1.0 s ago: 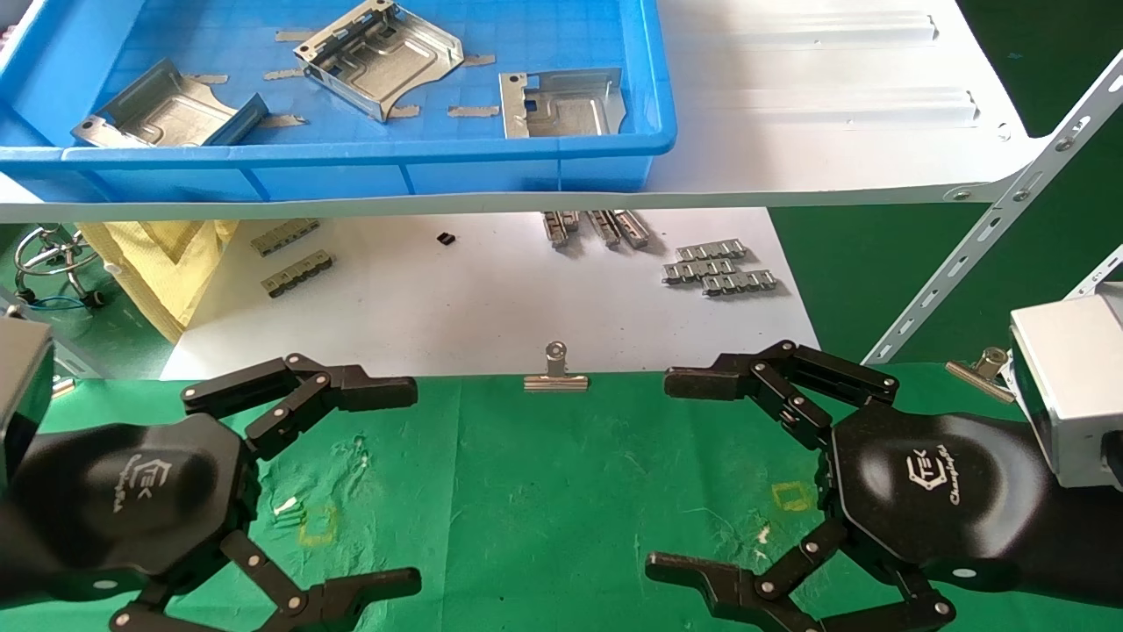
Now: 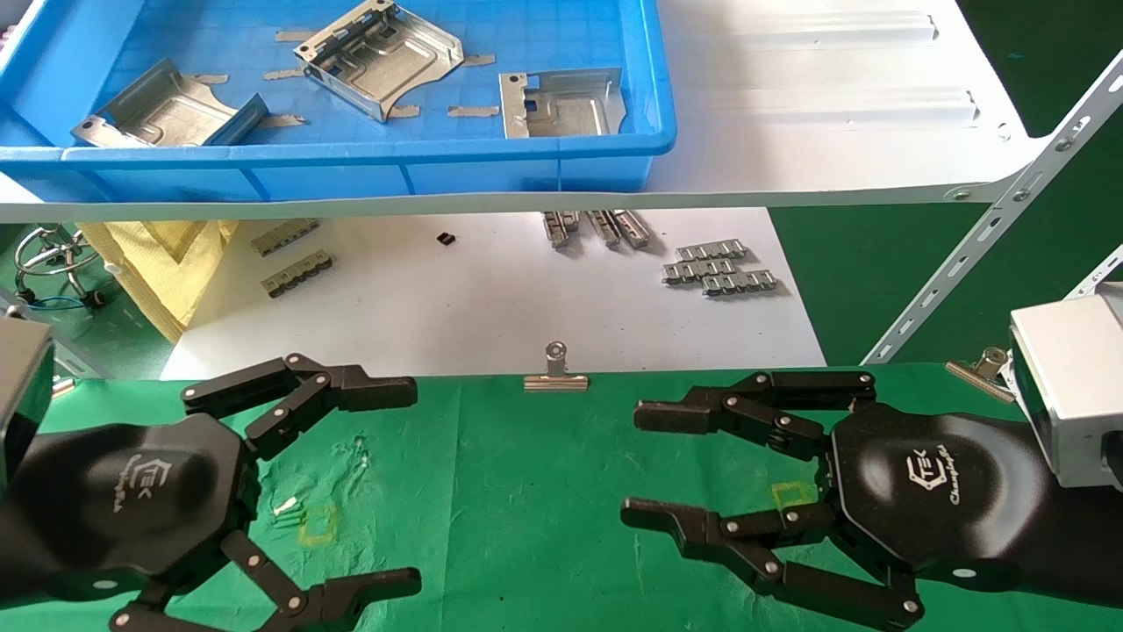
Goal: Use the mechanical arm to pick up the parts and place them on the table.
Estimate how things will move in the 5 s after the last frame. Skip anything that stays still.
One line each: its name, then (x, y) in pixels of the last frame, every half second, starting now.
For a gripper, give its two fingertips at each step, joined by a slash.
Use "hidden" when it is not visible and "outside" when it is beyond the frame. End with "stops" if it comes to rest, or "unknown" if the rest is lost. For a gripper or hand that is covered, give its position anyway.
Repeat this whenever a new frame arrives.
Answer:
stamped silver metal bracket: (379, 58) (379, 58) (379, 58) (380, 58) (382, 58) (381, 57) (377, 45) (384, 47) (356, 220) (328, 394) (316, 513)
robot's left gripper: (415, 557)/(411, 401) (415, 504)/(407, 351) (432, 76)/(379, 1) (408, 9)/outside (394, 44)/(336, 6) (371, 35)/(333, 9) outside outside (358, 60)/(352, 43) (333, 308)/(332, 292) (331, 450)/(333, 438)
robot's right gripper: (636, 524)/(641, 415) (627, 484)/(629, 448) (627, 470)/(627, 461) (627, 470)/(627, 461) (627, 470)/(627, 461) (627, 470)/(627, 461) (627, 470)/(627, 461) (627, 476)/(628, 456) (631, 508)/(635, 428) (648, 551)/(653, 398) (658, 569)/(663, 387)

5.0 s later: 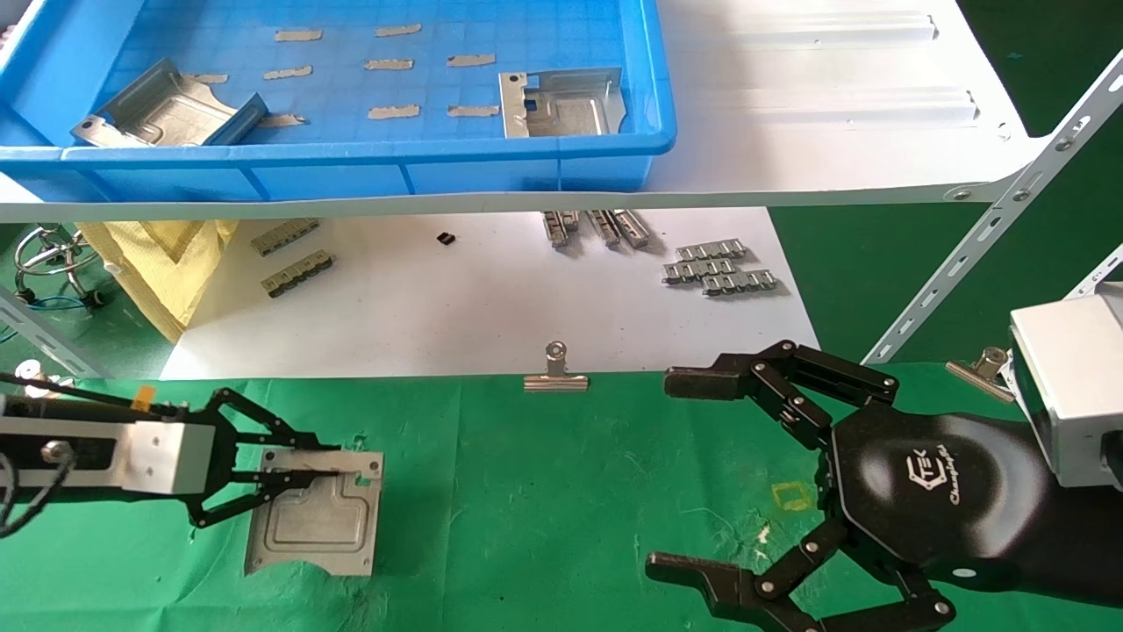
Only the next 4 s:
robot's left gripper: (331, 450)/(333, 438) (331, 463)/(333, 449) (356, 433)/(352, 405) (369, 430)/(350, 381) (377, 430)/(354, 364) (392, 424)/(369, 346) (402, 438)/(383, 342) (410, 500)/(400, 370) (416, 578)/(414, 412)

